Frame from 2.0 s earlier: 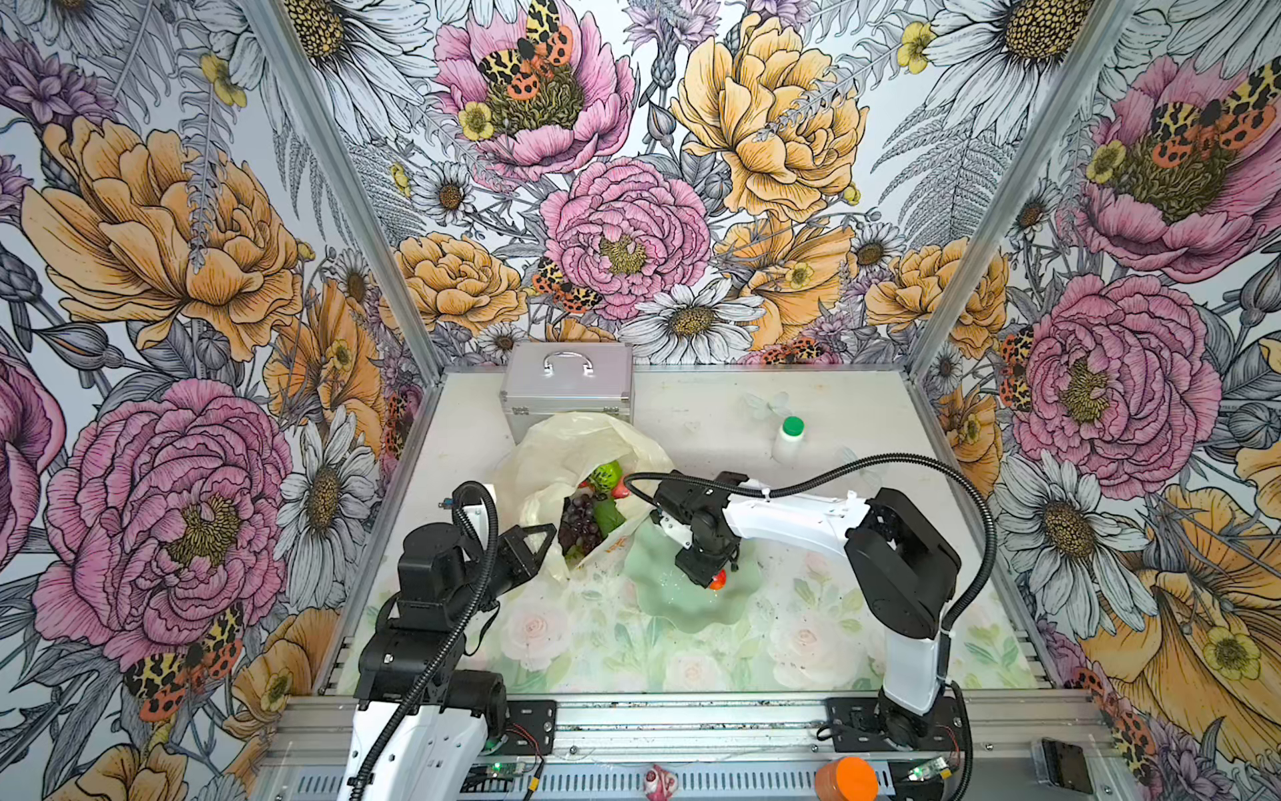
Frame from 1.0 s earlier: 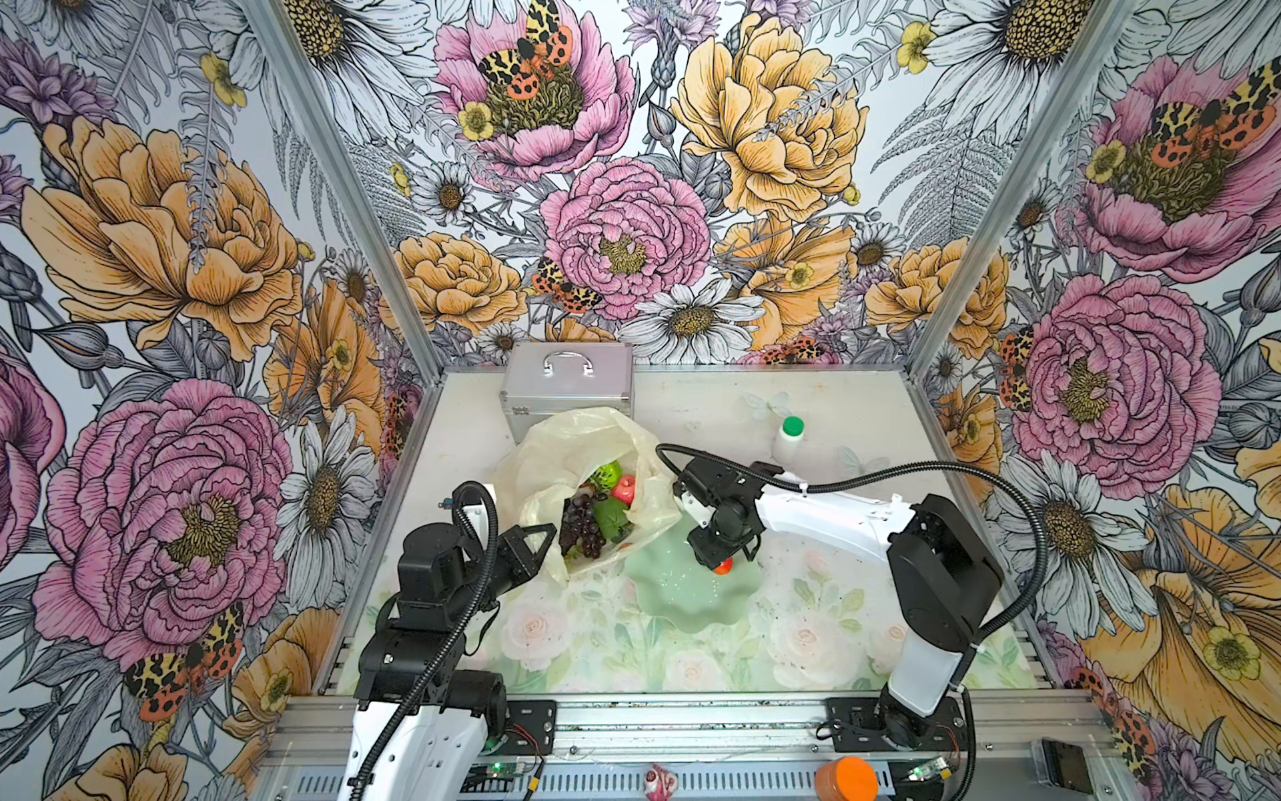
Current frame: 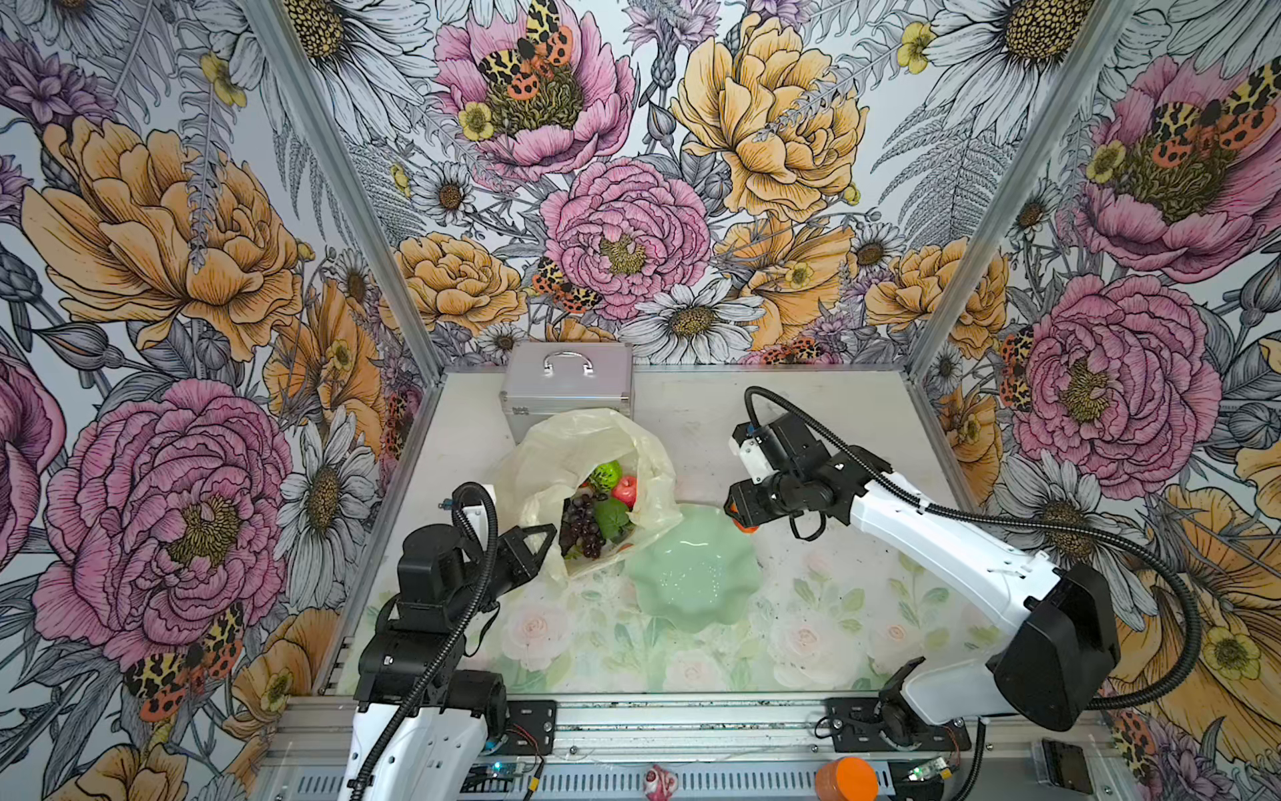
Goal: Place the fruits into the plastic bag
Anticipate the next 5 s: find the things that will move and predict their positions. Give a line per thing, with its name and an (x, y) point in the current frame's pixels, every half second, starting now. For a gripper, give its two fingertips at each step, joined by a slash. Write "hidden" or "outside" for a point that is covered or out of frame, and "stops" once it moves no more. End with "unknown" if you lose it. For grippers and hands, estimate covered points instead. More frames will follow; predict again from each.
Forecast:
red-orange mango: (745, 519) (743, 489) (750, 447) (736, 424) (709, 412) (682, 401) (630, 430) (600, 474) (587, 503) (577, 518) (584, 494)
robot's right gripper: (727, 509)/(750, 501) (727, 477)/(750, 473) (736, 429)/(758, 432) (743, 388)/(757, 400) (736, 357)/(739, 375) (688, 370)/(690, 392) (620, 409)/(626, 431) (585, 454)/(595, 474) (576, 493)/(588, 513) (570, 509)/(582, 527) (559, 472)/(570, 490)

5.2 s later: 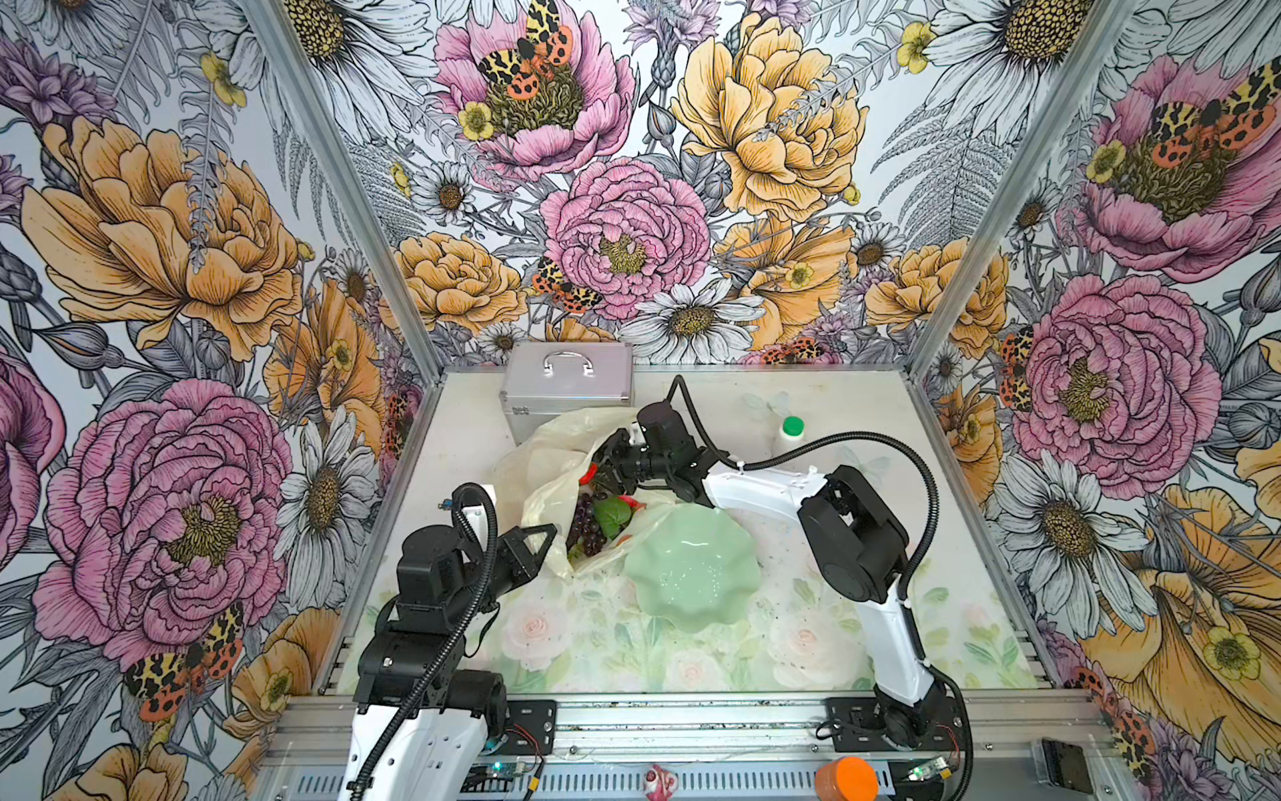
robot's right gripper: (574, 451)/(585, 472) (579, 431)/(594, 463) (578, 432)/(593, 463) (579, 470)/(602, 498) (615, 481)/(647, 491) (620, 495)/(651, 464) (630, 516)/(646, 480) (640, 515)/(649, 481) (646, 515)/(652, 484) (654, 501)/(657, 488) (656, 494)/(657, 493)

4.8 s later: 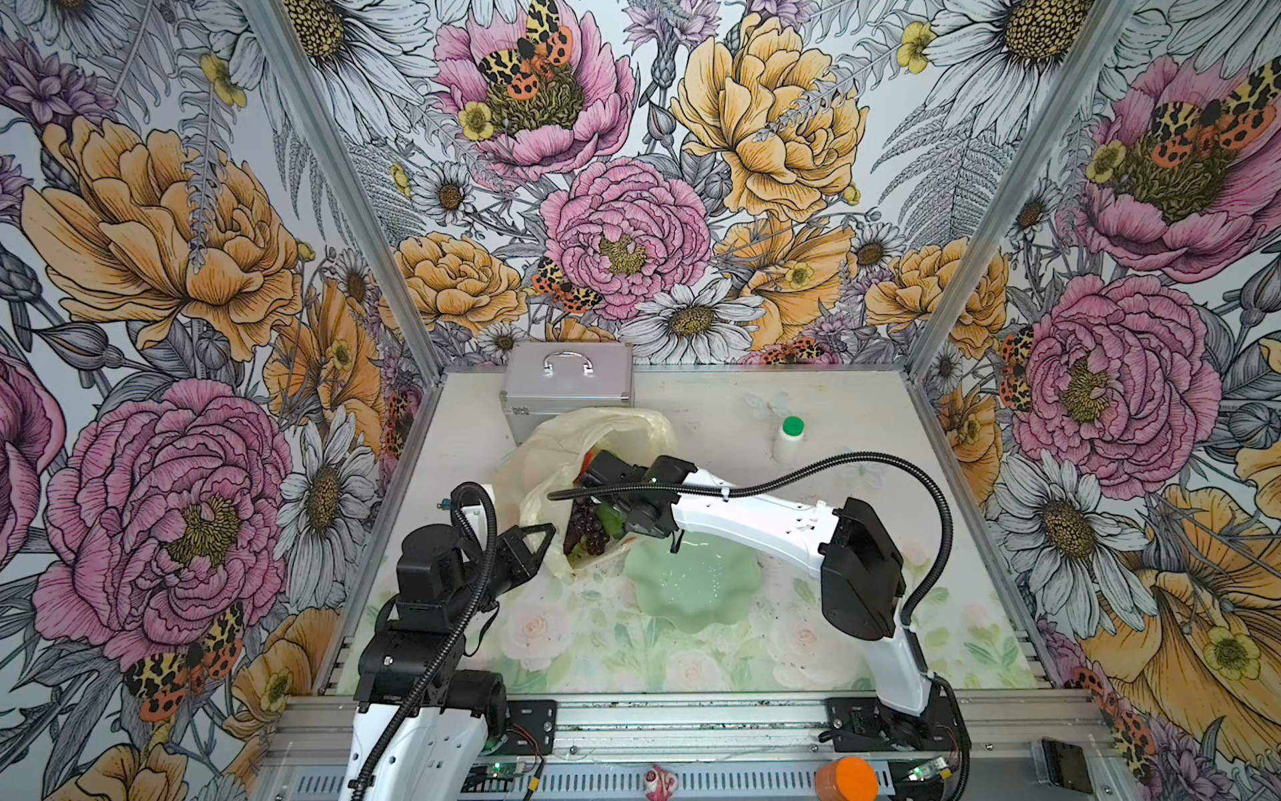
red-orange mango: (586, 465) (586, 463) (568, 468) (550, 473) (532, 479) hidden hidden hidden hidden hidden hidden
cream plastic bag: (582, 487) (582, 487) (580, 481) (577, 476) (574, 471) (572, 450) (586, 416) (616, 353) (663, 374) (701, 380) (702, 414)
purple grapes: (584, 525) (584, 523) (578, 517) (572, 511) (566, 505) hidden hidden hidden hidden hidden hidden
robot's left gripper: (552, 529)/(552, 528) (552, 529)/(552, 528) (552, 529)/(552, 528) (551, 530)/(551, 529) (533, 499)/(534, 499) (488, 405)/(489, 404) (474, 328)/(475, 328) (504, 274)/(505, 273) (573, 255)/(573, 254) (621, 264)/(621, 263) (667, 348)/(668, 347)
robot's right gripper: (656, 495)/(656, 493) (657, 494)/(657, 493) (646, 466)/(646, 465) (627, 451)/(628, 451) (615, 402)/(616, 402) (599, 319)/(600, 319) (598, 221)/(598, 221) (669, 169)/(669, 170) (704, 180)/(705, 180) (765, 227)/(765, 227) (773, 344)/(774, 344)

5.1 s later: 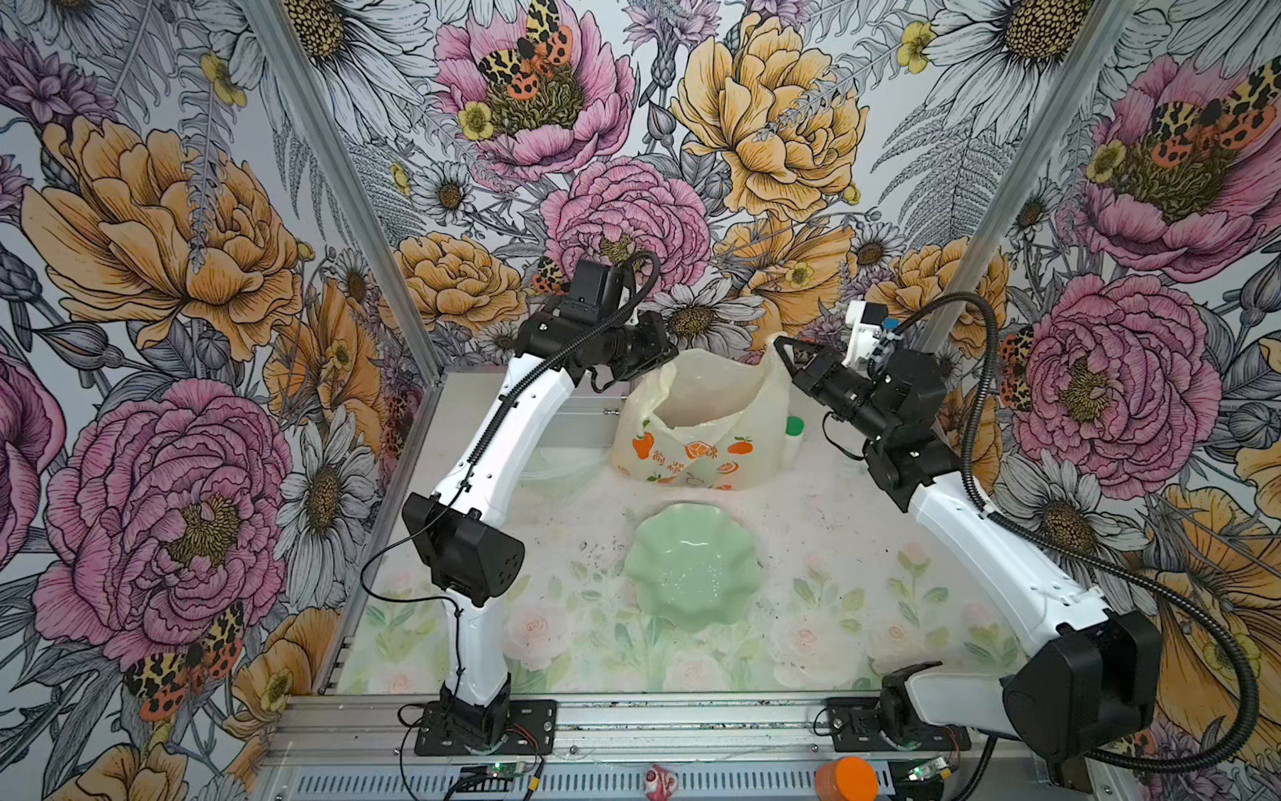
cream plastic bag: (701, 423) (719, 435) (731, 458) (733, 470) stops
robot's left gripper: (675, 350)/(675, 349) (674, 327)/(674, 326) (699, 343)/(700, 343) (754, 414)/(755, 414) (741, 482)/(742, 482) (736, 480)/(737, 480) (730, 490)/(731, 490) (730, 491)/(730, 491) (713, 489)/(734, 484) (707, 459)/(732, 455) (698, 442)/(724, 437)
robot's right gripper: (778, 340)/(779, 340) (791, 320)/(791, 321) (783, 343)/(784, 343) (753, 363)/(754, 363) (714, 420)/(715, 421) (710, 433)/(711, 433) (717, 450)/(717, 450) (720, 450)/(721, 451) (714, 438)/(725, 449) (719, 423)/(734, 434) (725, 398)/(742, 410)

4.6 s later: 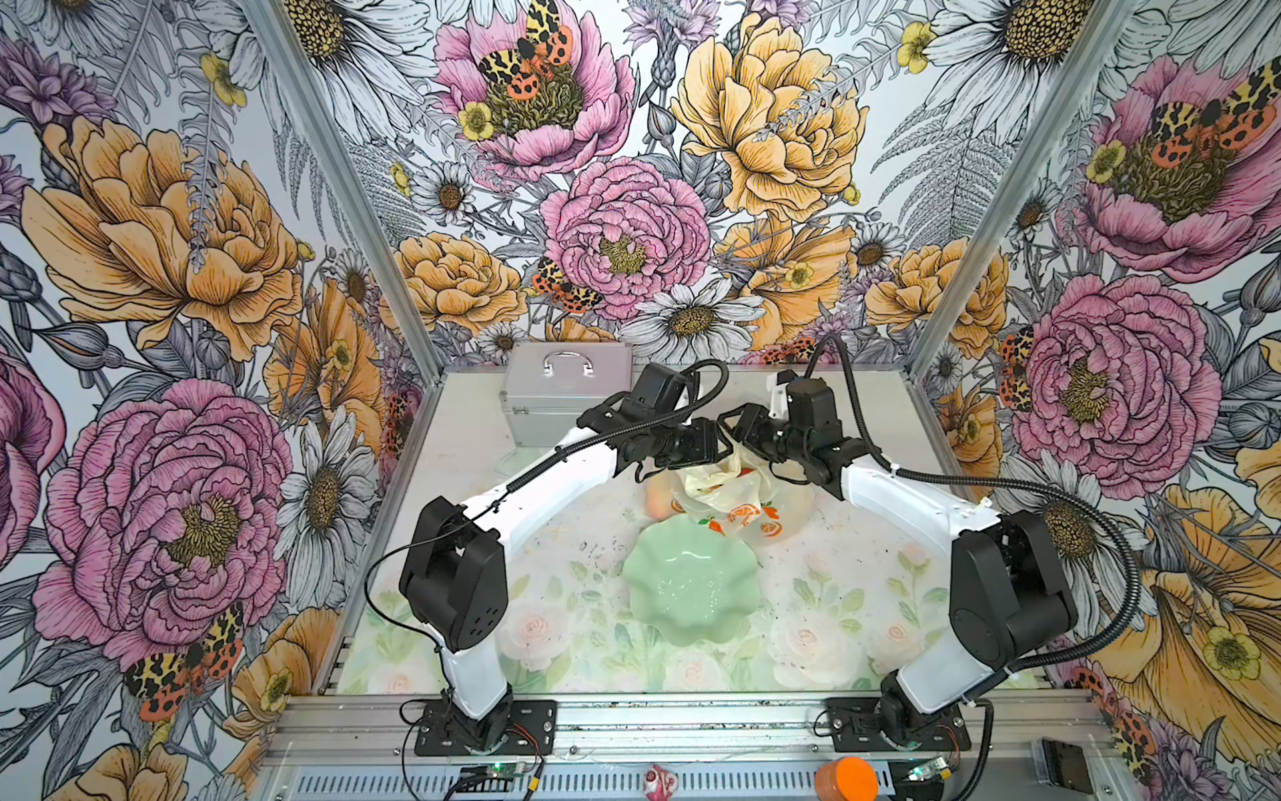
robot's left gripper: (706, 453)/(731, 448) (698, 436)/(724, 431) (690, 410)/(718, 404) (628, 372)/(656, 364) (521, 365)/(557, 352) (461, 437)/(518, 421) (426, 481)/(488, 461) (429, 500)/(485, 476) (445, 484)/(497, 462) (460, 480)/(510, 464) (468, 468)/(518, 456)
robot's right gripper: (720, 418)/(736, 429) (727, 393)/(744, 404) (744, 368)/(762, 379) (797, 349)/(819, 359) (888, 343)/(924, 347) (895, 413)/(936, 414) (870, 455)/(912, 460) (857, 487)/(896, 493) (865, 487)/(902, 496) (852, 465)/(888, 471) (846, 461)/(881, 465)

